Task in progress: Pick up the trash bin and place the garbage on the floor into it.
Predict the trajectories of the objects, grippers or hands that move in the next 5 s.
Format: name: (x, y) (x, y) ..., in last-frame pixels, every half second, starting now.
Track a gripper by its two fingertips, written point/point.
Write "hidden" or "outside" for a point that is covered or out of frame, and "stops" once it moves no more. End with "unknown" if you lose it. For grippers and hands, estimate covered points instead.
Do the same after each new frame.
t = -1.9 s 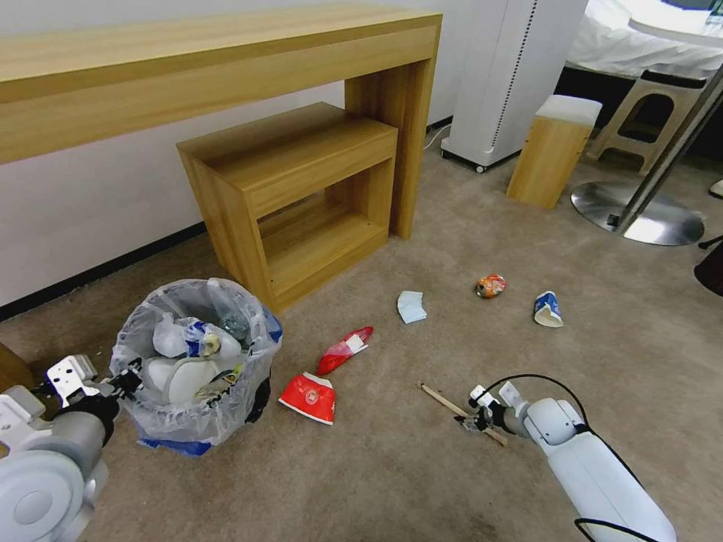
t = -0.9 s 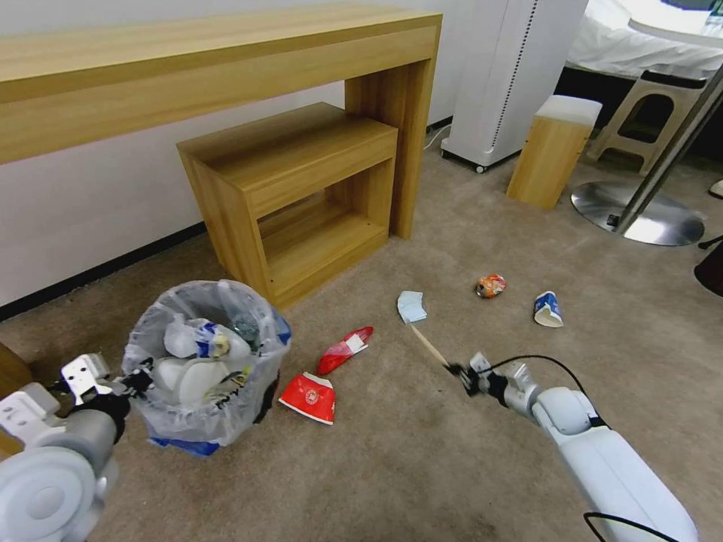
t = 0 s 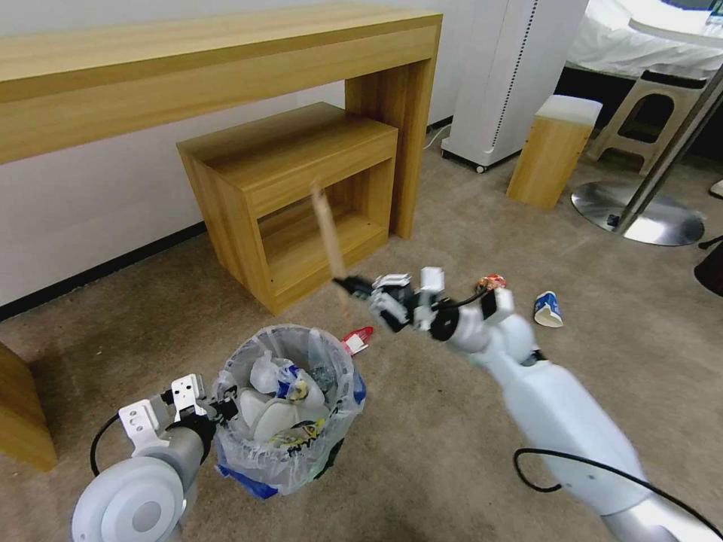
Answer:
trash bin with plastic liner: (289, 410) (282, 402) (271, 395) (258, 388) (206, 386) (162, 377) (144, 381) (132, 384) (128, 386) (125, 387) (134, 392)
wooden chopsticks: (331, 246) (300, 313) (304, 345) (303, 368) (255, 365) (216, 344) (198, 345) (186, 346) (182, 348) (179, 349) (188, 353)
flattened red paper cup: hidden hidden hidden (310, 399) (310, 399) (310, 399) (310, 401) (309, 411) (308, 431) (307, 439) (307, 439)
long red wrapper: (345, 350) hidden hidden (345, 350) (345, 350) (345, 350) (345, 353) (346, 361) (346, 377) (346, 383) (346, 383)
light blue face mask: hidden (411, 306) (411, 306) (411, 306) (411, 306) (411, 306) (412, 309) (414, 316) (417, 328) stops
robot's left gripper: (236, 390)/(236, 390) (228, 383)/(228, 382) (222, 379)/(222, 379) (200, 373)/(200, 373) (141, 371)/(141, 371) (99, 372)/(99, 372) (81, 379)/(81, 379) (68, 383)/(69, 383) (66, 388)/(66, 387) (64, 389)/(65, 388) (74, 395)/(74, 395)
robot's right gripper: (334, 285)/(334, 285) (311, 340)/(311, 340) (328, 337)/(328, 358) (385, 290)/(370, 331) (438, 294)/(403, 314) (442, 318)/(404, 327) (445, 317)/(406, 325) (439, 319)/(401, 327) (419, 330)/(382, 341) (367, 378)/(337, 403) (337, 398)/(311, 430)

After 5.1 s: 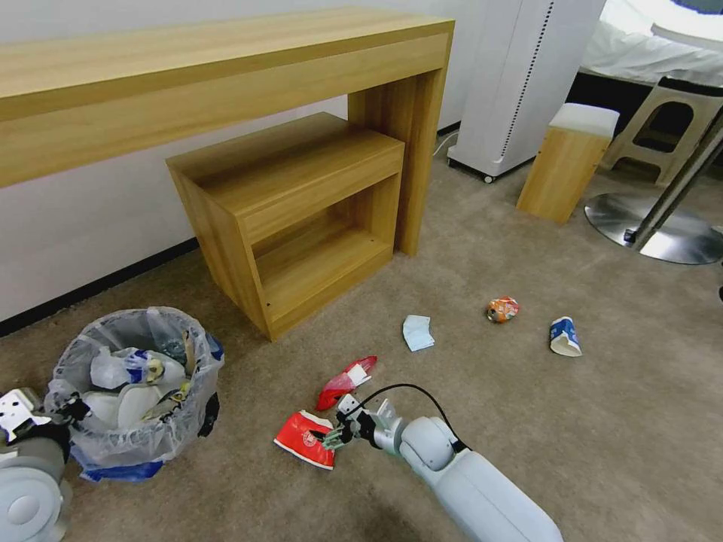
trash bin with plastic liner: (137, 393) (141, 393) (140, 392) (139, 391) (159, 389) (201, 396) (241, 401) (243, 396) (238, 392) (231, 390) (230, 391)
wooden chopsticks: (190, 355) (193, 356) (193, 354) (193, 354) (214, 356) (251, 369) (289, 379) hidden hidden hidden hidden
flattened red paper cup: (307, 439) (307, 439) (308, 439) (312, 436) (311, 389) (318, 331) (277, 331) (250, 357) (255, 369) (251, 370) (249, 371)
robot's left gripper: (76, 396)/(76, 396) (82, 396)/(82, 396) (81, 392)/(81, 392) (81, 393)/(81, 393) (89, 389)/(89, 389) (147, 385)/(147, 385) (190, 385)/(190, 385) (191, 382)/(191, 382) (183, 378)/(183, 378) (177, 377)/(178, 377) (174, 382)/(175, 382)
robot's right gripper: (336, 399)/(312, 432) (336, 401)/(314, 433) (321, 412)/(309, 434) (324, 426)/(322, 429) (322, 400)/(322, 401) (352, 322)/(352, 322) (299, 323)/(299, 323) (269, 342)/(267, 350) (303, 346)/(295, 387) (347, 333)/(336, 389) (355, 333)/(343, 385)

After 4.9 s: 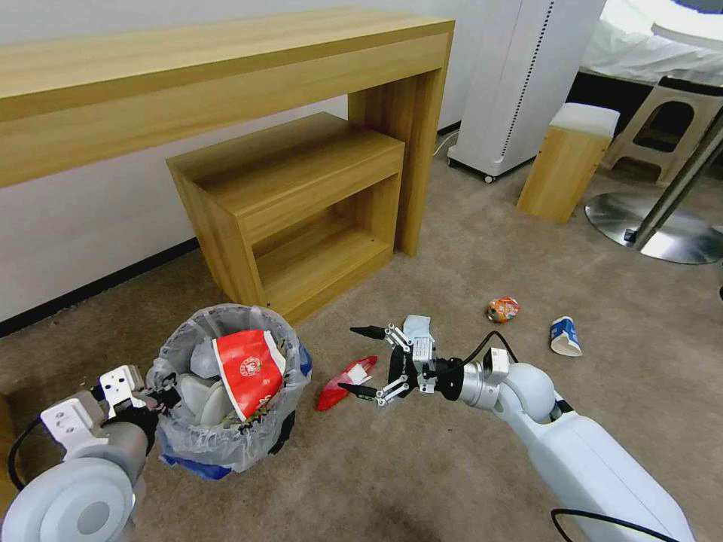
long red wrapper: (346, 383) (346, 383) (346, 383) (346, 383) (346, 383) (346, 383) (346, 381) (346, 381) (346, 381) (346, 381) (346, 405)
light blue face mask: (418, 333) (418, 333) (418, 333) (418, 333) (418, 333) (418, 333) (418, 333) (418, 333) (418, 333) (418, 333) (422, 352)
robot's right gripper: (354, 332)/(343, 386) (363, 335)/(347, 376) (349, 347)/(336, 384) (363, 365)/(351, 399) (367, 360)/(350, 390) (368, 370)/(352, 393) (368, 375)/(363, 382) (375, 371)/(375, 371) (360, 341)/(353, 350) (385, 329)/(363, 350) (382, 332)/(359, 356)

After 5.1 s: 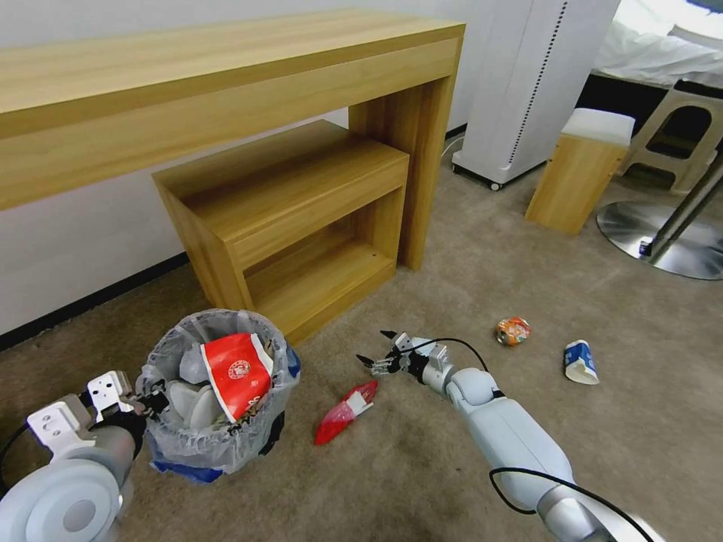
trash bin with plastic liner: (219, 394) (220, 401) (218, 404) (220, 401) (221, 398) (222, 396) (222, 396) (222, 396) (221, 396) (239, 406) (271, 416)
flattened red paper cup: (237, 374) (239, 379) (239, 382) (240, 380) (241, 378) (242, 376) (241, 376) (241, 376) (240, 375) (258, 385) (290, 396)
long red wrapper: (346, 411) (346, 410) (346, 410) (350, 411) (354, 412) (358, 410) (363, 391) (368, 373) (371, 343) (338, 322) (260, 335)
robot's left gripper: (163, 384)/(163, 384) (163, 389)/(163, 389) (161, 392)/(161, 392) (163, 390)/(163, 390) (166, 387)/(167, 387) (166, 386)/(167, 386) (166, 387)/(166, 387) (162, 386)/(163, 386) (165, 384)/(165, 384) (180, 391)/(180, 391) (221, 398)/(221, 398)
robot's right gripper: (382, 333)/(359, 357) (375, 350)/(353, 376) (361, 369)/(341, 397) (368, 380)/(352, 410) (375, 387)/(366, 406) (377, 394)/(376, 397) (378, 388)/(377, 388) (371, 374)/(371, 374) (375, 335)/(375, 335) (341, 289)/(341, 289) (257, 304)/(257, 304)

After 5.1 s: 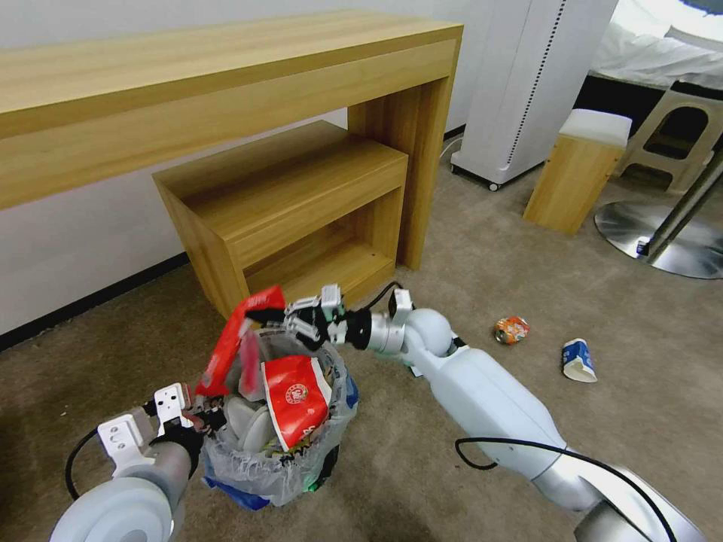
trash bin with plastic liner: (277, 417) (272, 417) (260, 410) (239, 401) (233, 395) (234, 392) (233, 390) (232, 392) (225, 387) (219, 382) (218, 381)
flattened red paper cup: (296, 397) (293, 397) (280, 391) (263, 383) (258, 378) (259, 377) (258, 374) (255, 377) (250, 371) (244, 366) (244, 367)
long red wrapper: (241, 341) (238, 349) (255, 361) (238, 355) (233, 350) (235, 348) (233, 346) (230, 348) (224, 342) (218, 337) (219, 335)
light blue face mask: (421, 356) hidden (421, 356) (421, 356) (421, 356) (421, 356) (395, 352) (339, 352) (335, 363) (331, 373) (328, 416)
robot's left gripper: (222, 398)/(222, 398) (217, 397)/(218, 397) (205, 392)/(205, 392) (186, 384)/(186, 384) (179, 379)/(179, 379) (180, 376)/(180, 376) (179, 374)/(179, 374) (177, 376)/(177, 376) (163, 365)/(163, 364) stops
robot's right gripper: (250, 315)/(250, 315) (245, 352)/(245, 352) (291, 321)/(290, 348) (474, 219)/(435, 238) (574, 261)/(522, 273) (571, 260)/(518, 271) (576, 259)/(523, 270) (574, 259)/(521, 270) (572, 272)/(519, 281) (561, 278)/(509, 287) (555, 282)/(504, 290)

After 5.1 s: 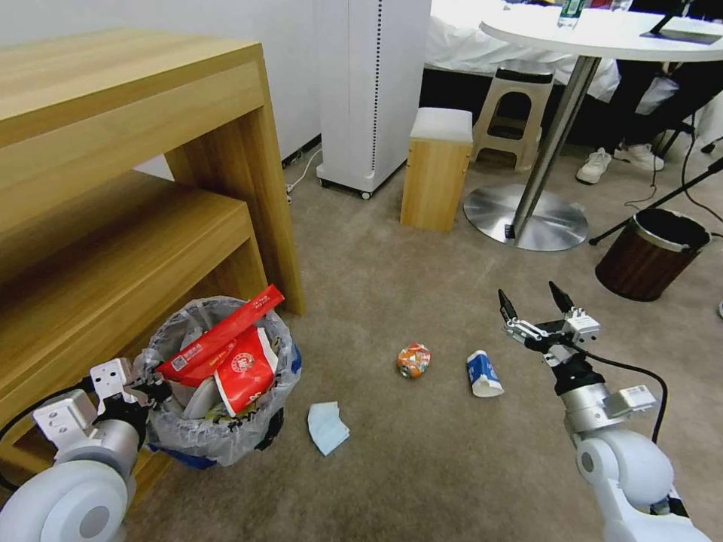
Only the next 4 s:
trash bin with plastic liner: (218, 382) (225, 387) (230, 393) (229, 398) (227, 402) (227, 402) (228, 400) (231, 399) (234, 397)
flattened red paper cup: (244, 367) (250, 373) (255, 378) (255, 384) (253, 387) (253, 386) (254, 385) (257, 383) (260, 382)
long red wrapper: (219, 335) (225, 342) (230, 348) (229, 352) (227, 356) (227, 355) (228, 353) (231, 352) (234, 351)
light blue face mask: (328, 427) (327, 425) (327, 425) (327, 425) (327, 425) (327, 425) (329, 418) (340, 395) (350, 372)
robot's left gripper: (162, 367)/(162, 367) (170, 372)/(170, 372) (170, 375)/(170, 375) (170, 382)/(170, 382) (168, 386)/(168, 385) (168, 386)/(169, 386) (169, 383)/(169, 383) (170, 383)/(170, 382) (172, 378)/(173, 378)
robot's right gripper: (551, 285)/(501, 293) (480, 317)/(441, 323) (393, 361)/(363, 357) (374, 385)/(344, 378) (353, 390)/(321, 386) (345, 398)/(313, 398) (334, 404)/(318, 405) (330, 409)/(330, 409) (346, 376)/(346, 376)

